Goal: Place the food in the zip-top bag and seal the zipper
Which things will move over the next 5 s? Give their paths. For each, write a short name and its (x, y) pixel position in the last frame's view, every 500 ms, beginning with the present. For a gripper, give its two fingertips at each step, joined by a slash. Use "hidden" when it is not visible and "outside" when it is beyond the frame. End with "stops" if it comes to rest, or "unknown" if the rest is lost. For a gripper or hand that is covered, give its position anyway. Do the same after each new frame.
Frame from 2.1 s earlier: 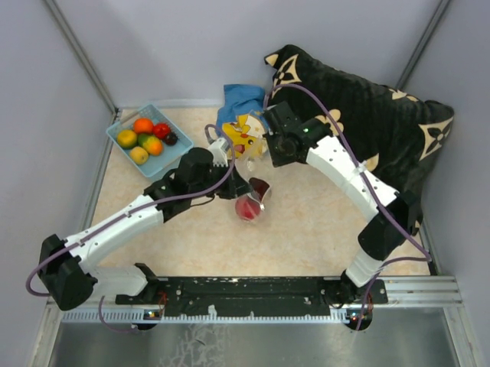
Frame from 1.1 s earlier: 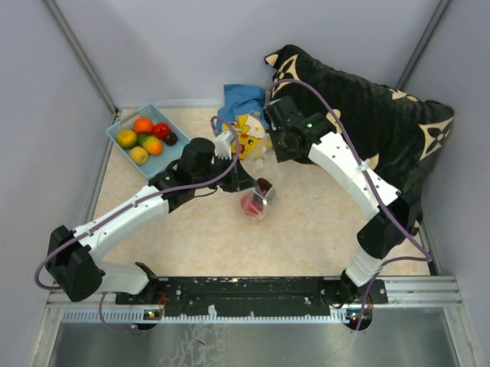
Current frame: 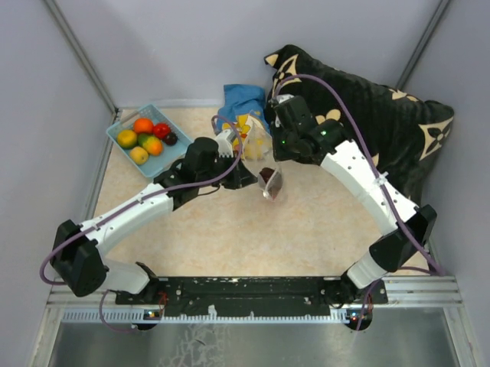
clear zip-top bag: (262, 160) (260, 162) (259, 163) (257, 163) (255, 165) (255, 166) (254, 166) (252, 169) (250, 171) (255, 169) (265, 166)
red apple: (273, 190) (267, 193) (262, 194) (258, 193) (254, 193) (251, 194) (249, 194) (245, 198) (241, 201) (252, 197) (281, 189)
dark maroon fruit: (270, 180) (266, 186) (262, 190) (259, 189) (256, 191) (256, 192) (256, 192) (253, 194) (250, 196) (260, 193) (278, 187)
robot's left gripper: (257, 180)/(257, 180) (256, 182)/(256, 182) (250, 184)/(250, 184) (252, 182)/(252, 182) (250, 178)/(250, 178) (249, 176)/(249, 176) (250, 176)/(250, 176) (250, 176)/(250, 176) (248, 175)/(248, 175) (240, 177)/(246, 177) (208, 154)/(225, 152)
robot's right gripper: (275, 155)/(275, 155) (288, 156)/(289, 156) (283, 156)/(283, 156) (282, 174)/(296, 169) (267, 207)/(280, 198) (255, 203)/(266, 193) (254, 200)/(267, 190) (259, 180)/(275, 177) (273, 168)/(278, 167) (276, 163)/(277, 163) (275, 154)/(276, 154)

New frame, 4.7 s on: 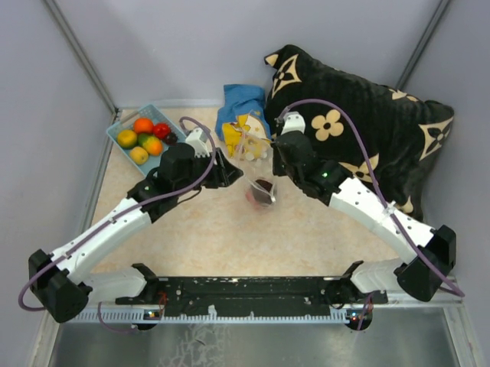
red apple: (256, 195) (281, 187) (265, 186) (266, 186) (266, 186) (266, 186) (265, 186) (265, 186) (267, 186) (270, 187) (273, 187)
dark maroon fruit: (263, 191) (279, 187) (270, 189) (270, 190) (270, 190) (271, 190) stops
green-orange mango: (150, 144) hidden (150, 144) (150, 144) (150, 144) (151, 146) (151, 148) (152, 151) (172, 146) (195, 140) (221, 141)
robot's left gripper: (229, 172)/(241, 171) (192, 149)/(211, 146) (154, 145)/(173, 137) (140, 140)/(154, 132) (140, 144)/(154, 137) (144, 151)/(161, 143) (147, 154)/(162, 147) (148, 153)/(162, 143) (162, 140)/(177, 133) (194, 142)/(209, 146) (220, 136)/(233, 151)

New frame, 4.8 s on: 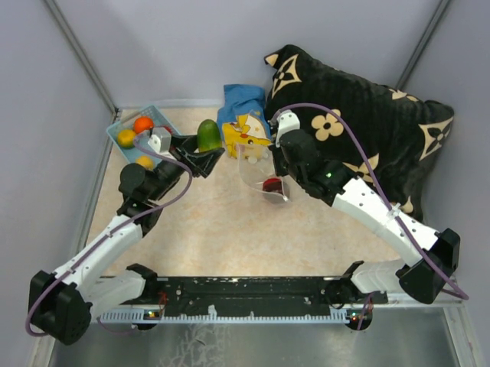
green-orange mango: (209, 138) (240, 146) (251, 152) (254, 161) (255, 177) stops
robot's left gripper: (210, 136)/(223, 148) (242, 139)/(253, 157) (252, 143)/(264, 162) (253, 146)/(267, 166) (247, 142)/(264, 164) (220, 133)/(243, 147) (170, 130)/(195, 129) (142, 133)/(165, 126) (131, 127)/(152, 119) (133, 125)/(153, 119) (140, 129)/(158, 125)
robot's right gripper: (276, 157)/(276, 157) (275, 159)/(275, 159) (275, 158)/(276, 158) (274, 159)/(275, 159) (274, 159)/(275, 158) (273, 159)/(274, 158) (273, 158)/(273, 158) (272, 158)/(273, 158) (269, 163)/(270, 162) (271, 166)/(272, 166) (269, 168)/(270, 168)

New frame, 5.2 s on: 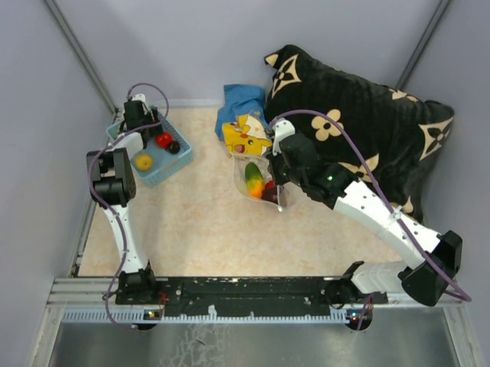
red apple: (273, 190) (273, 190) (273, 190) (273, 190) (273, 190) (273, 190) (273, 191) (273, 191) (274, 191) (274, 192) (265, 200)
orange: (146, 123) (148, 126) (154, 131) (185, 144) (220, 160) (237, 172) (244, 180) (252, 188) stops
small dark plum: (173, 147) (170, 153) (170, 154) stops
robot's left gripper: (141, 131)/(158, 127) (140, 131)/(158, 125) (149, 140)/(164, 132) (186, 148)/(201, 146) (215, 158)/(227, 165) (244, 172)/(256, 181) (242, 167)/(259, 175) (237, 165)/(258, 172) (219, 169)/(240, 174) (229, 193)/(237, 195) (241, 181)/(241, 181)

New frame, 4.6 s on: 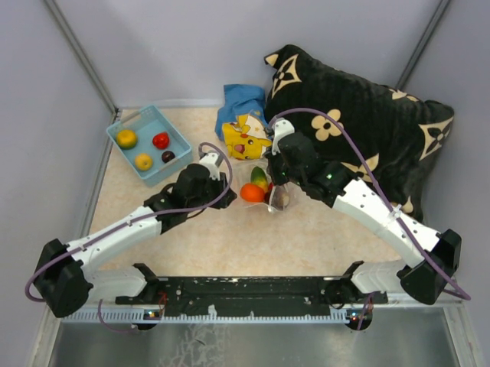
clear zip-top bag: (263, 186) (259, 190) (255, 193) (258, 189) (263, 183) (268, 182) stops
red apple: (274, 192) (263, 203) (251, 213) (257, 208) (265, 200) (273, 197) (278, 195) stops
dark maroon fruit: (277, 198) (269, 204) (260, 210) (265, 206) (270, 202) (277, 200) (283, 199) stops
green-orange mango: (260, 180) (250, 189) (240, 197) (245, 191) (252, 185) (256, 186) (259, 187) stops
orange: (252, 193) (254, 191) (256, 189) (262, 187) (269, 183) (273, 181) stops
robot's left gripper: (233, 194)/(236, 195) (242, 178)/(242, 178) (240, 183)/(240, 183) (236, 181)/(236, 181) (233, 178)/(237, 179) (219, 156)/(237, 160) (165, 136)/(187, 133) (140, 140)/(162, 133) (123, 132)/(144, 125) (116, 139)/(137, 135) (125, 144)/(144, 140)
robot's right gripper: (268, 170)/(269, 169) (277, 167)/(277, 167) (283, 168)/(284, 168) (287, 163)/(288, 163) (290, 161)/(290, 161) (287, 160)/(288, 160) (285, 159)/(286, 159) (283, 158)/(284, 158) (282, 159)/(283, 159) (281, 163)/(282, 163) (280, 164)/(281, 163)

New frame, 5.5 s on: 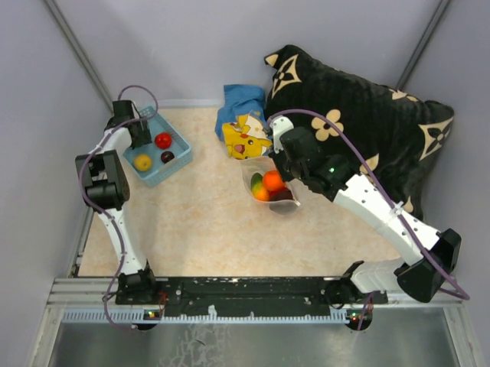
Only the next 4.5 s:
yellow-green citrus fruit: hidden hidden (157, 121) (202, 141) (243, 165) (260, 176) (258, 182) (259, 194) (259, 196) (261, 199)
robot's left gripper: (129, 145)/(146, 142) (131, 137)/(149, 131) (154, 131)/(173, 128) (194, 144)/(211, 149) (244, 167)/(256, 182) (255, 175)/(270, 189) (249, 169)/(268, 185) (231, 160)/(255, 172) (176, 143)/(202, 142) (155, 141)/(180, 135)

